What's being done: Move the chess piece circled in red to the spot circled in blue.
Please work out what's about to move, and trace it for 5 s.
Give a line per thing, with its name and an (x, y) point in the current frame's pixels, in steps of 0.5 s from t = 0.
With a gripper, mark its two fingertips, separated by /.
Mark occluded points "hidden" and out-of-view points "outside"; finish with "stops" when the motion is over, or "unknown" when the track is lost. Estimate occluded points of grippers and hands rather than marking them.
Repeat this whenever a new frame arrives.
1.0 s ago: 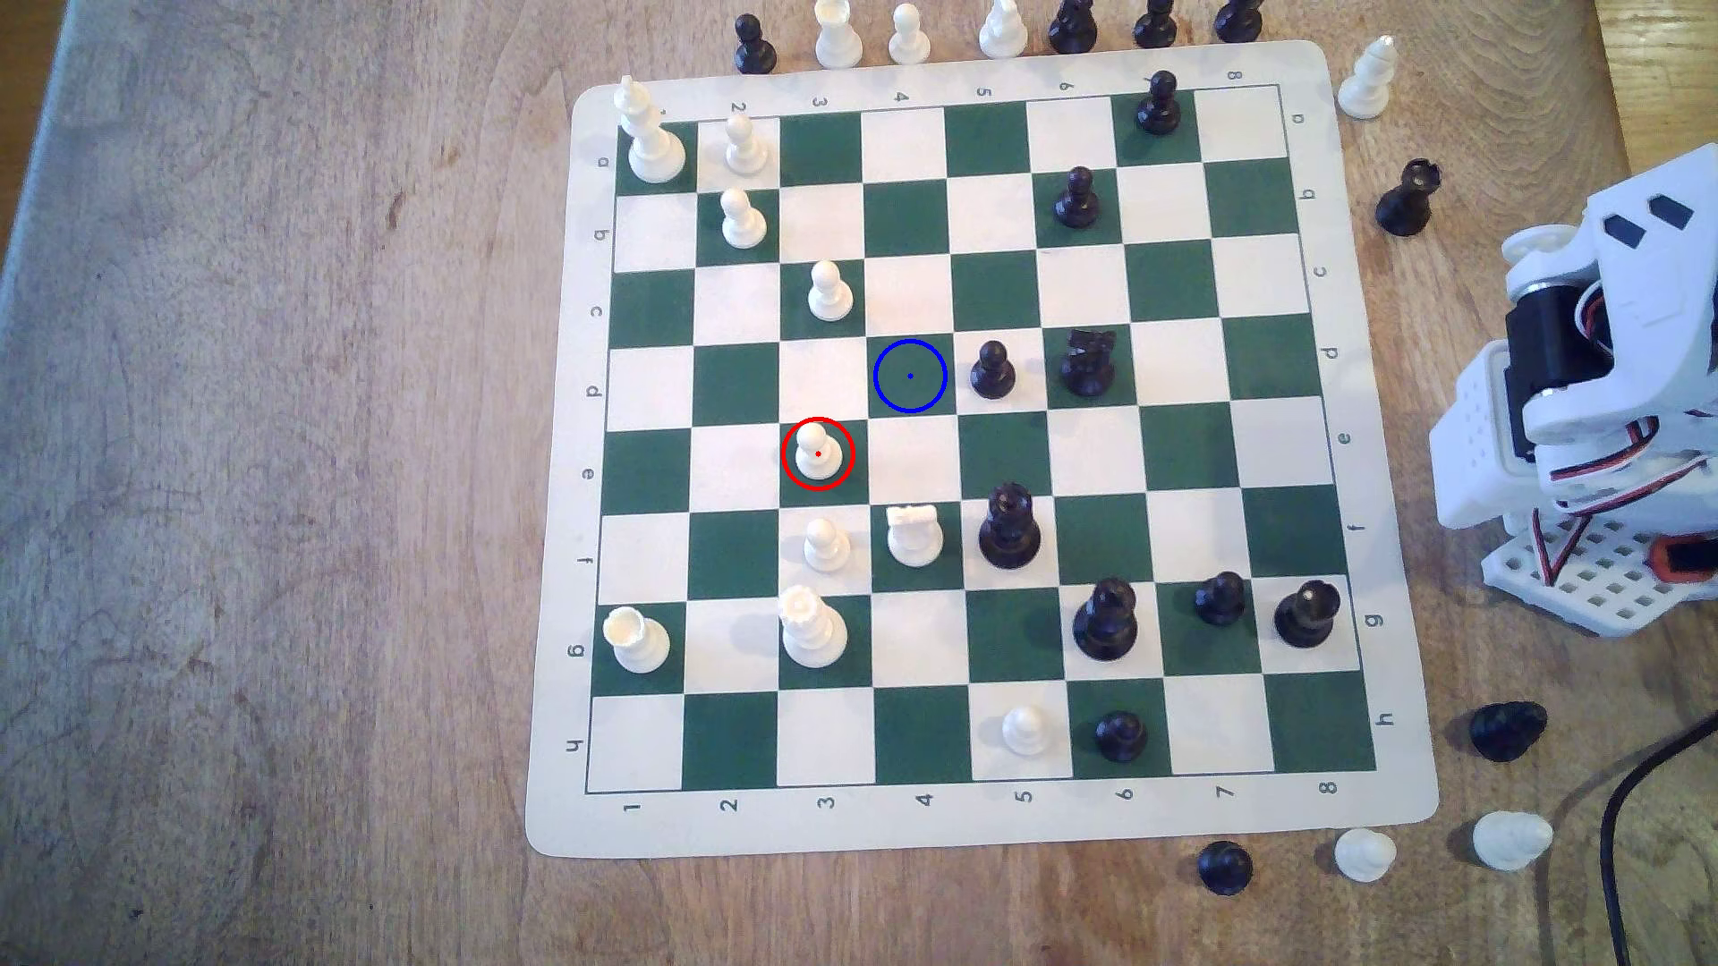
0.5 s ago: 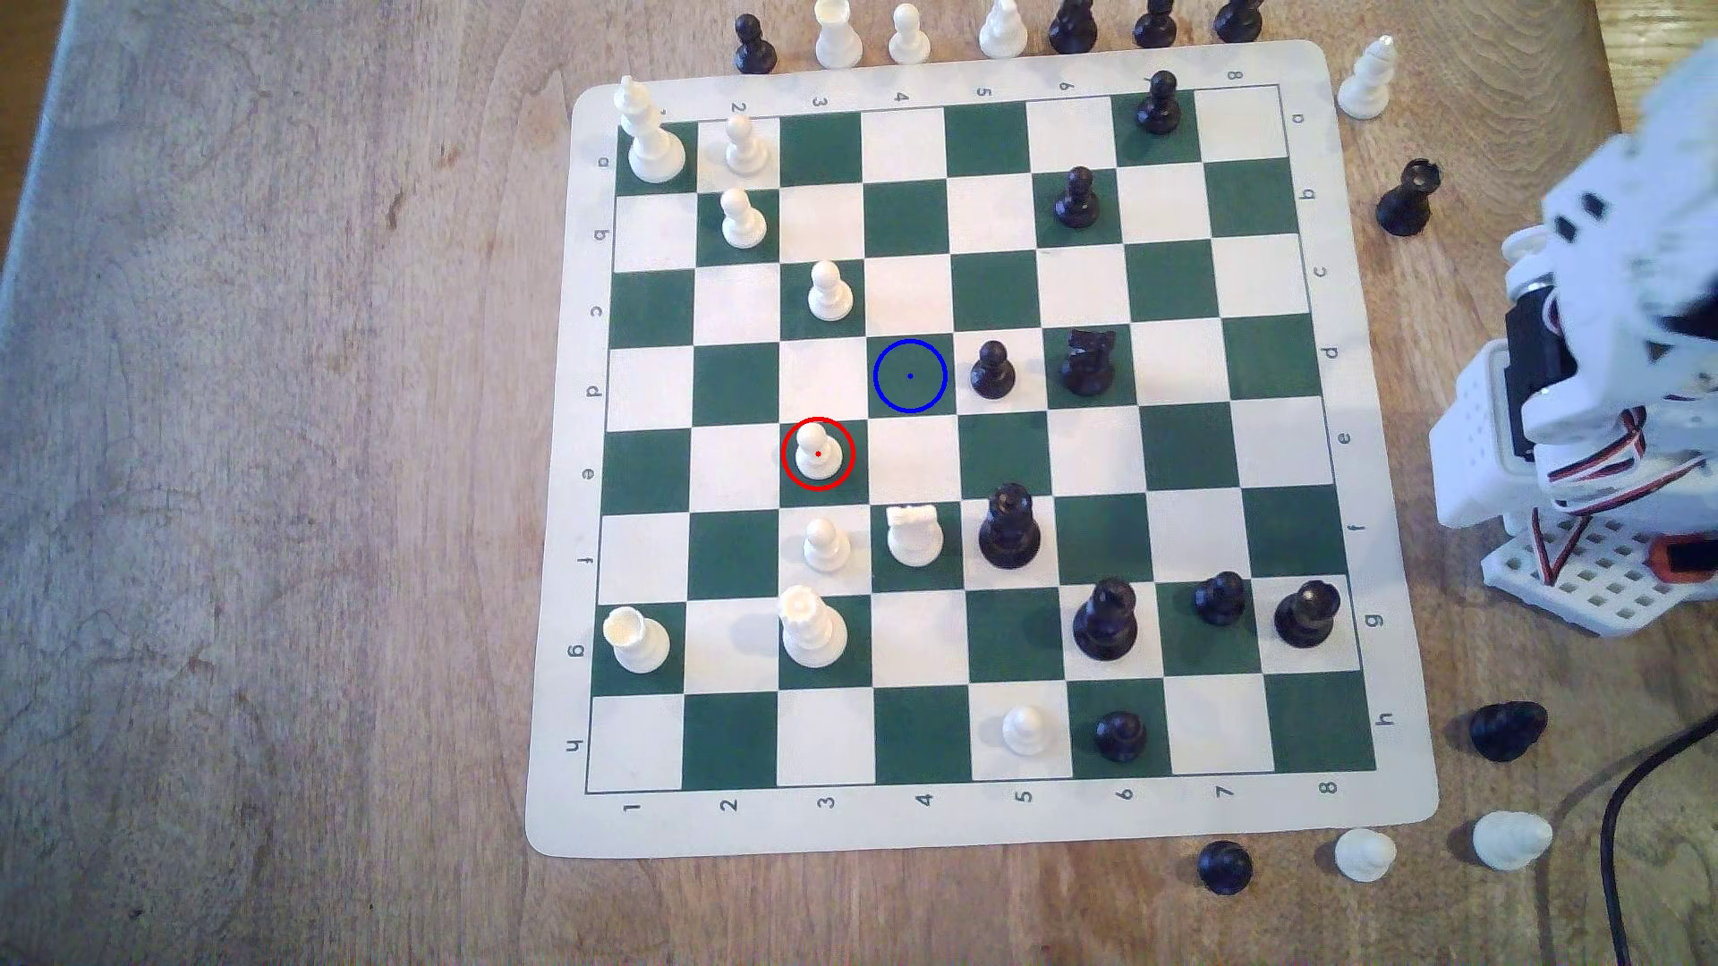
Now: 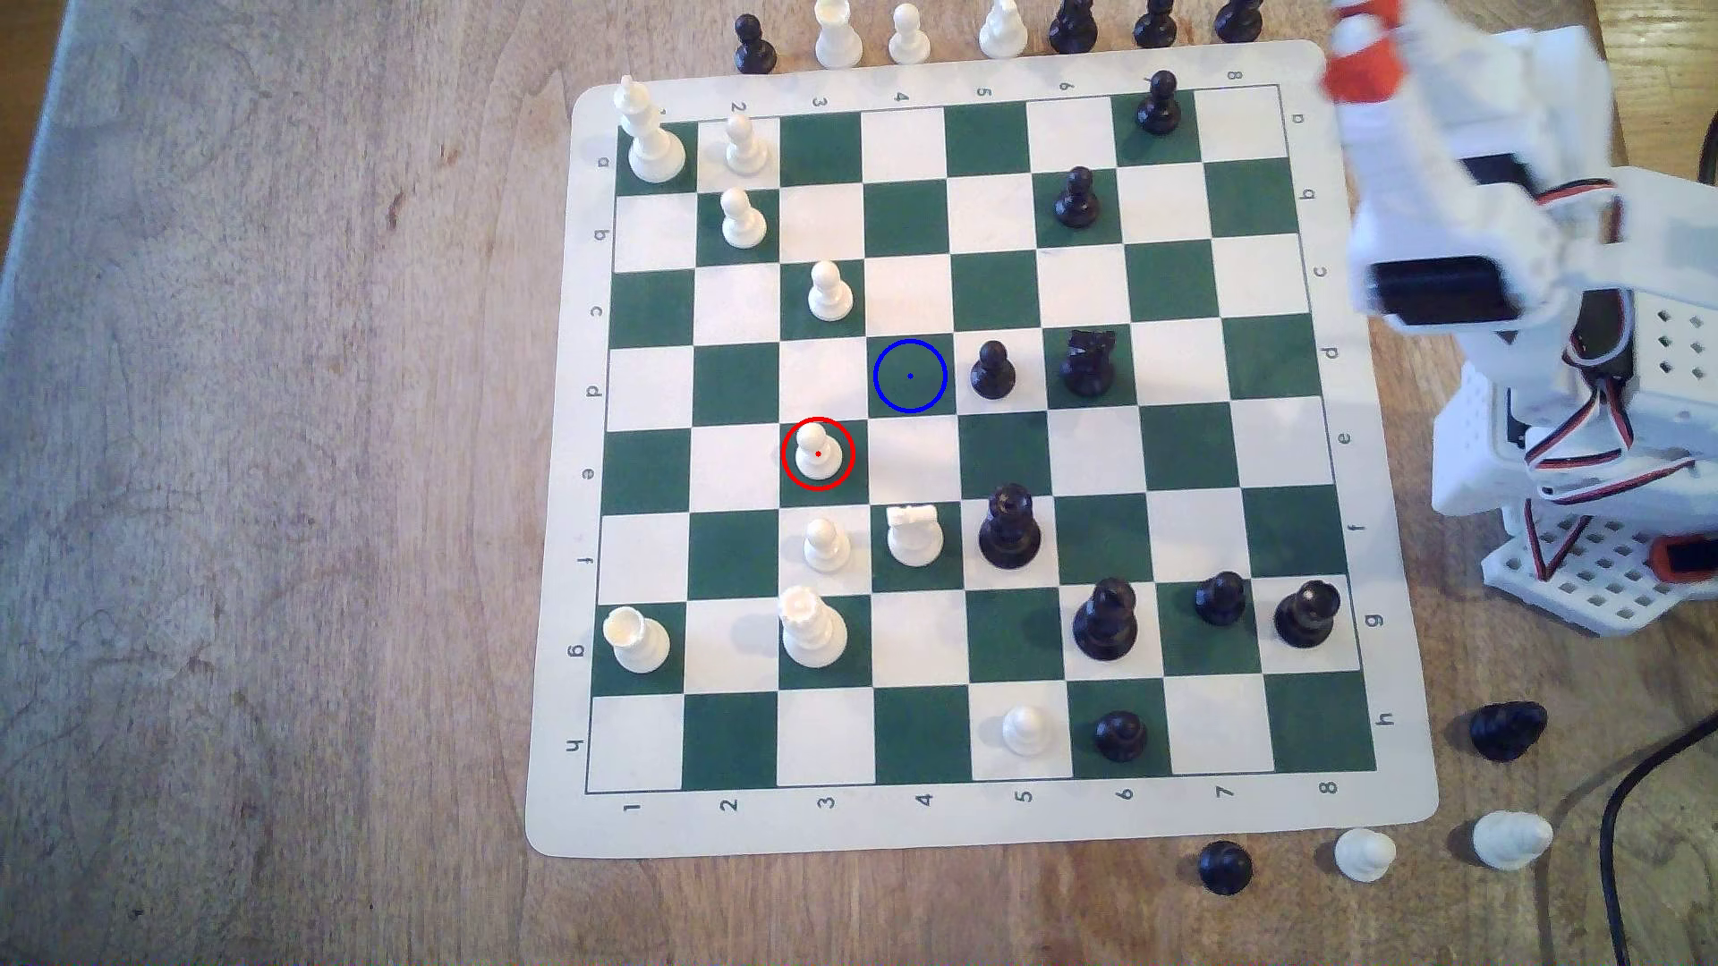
gripper: (1289, 66)/(1289, 65) (1003, 276)/(1003, 276) (942, 348)/(942, 347) (868, 360)/(869, 352) (832, 425)/(835, 413) (805, 457)/(812, 429) (813, 461)/(821, 429) (819, 475)/(828, 436) (796, 453)/(805, 421) (797, 453)/(801, 435) (784, 455)/(788, 439)

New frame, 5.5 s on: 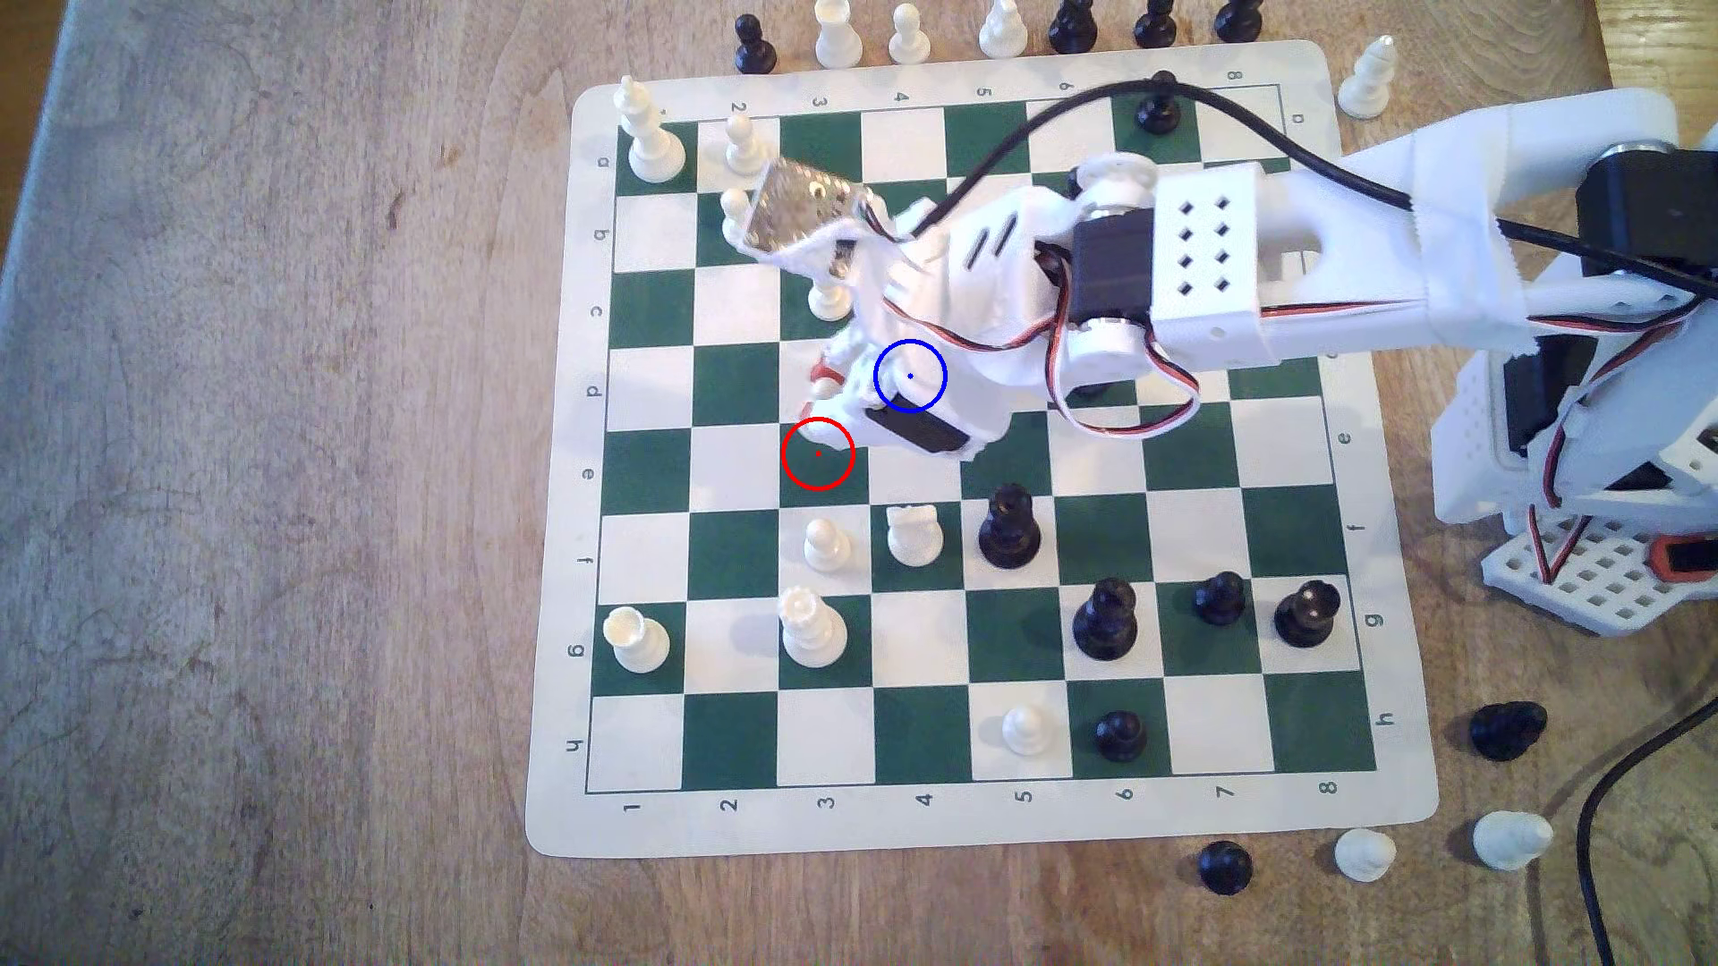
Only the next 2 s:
white pawn: (824, 416) (873, 351) (894, 358) (902, 367) (906, 370)
gripper: (802, 427)/(805, 410) (854, 353)/(856, 337) (871, 356)/(874, 340) (879, 382)/(881, 367) (884, 387)/(887, 364)

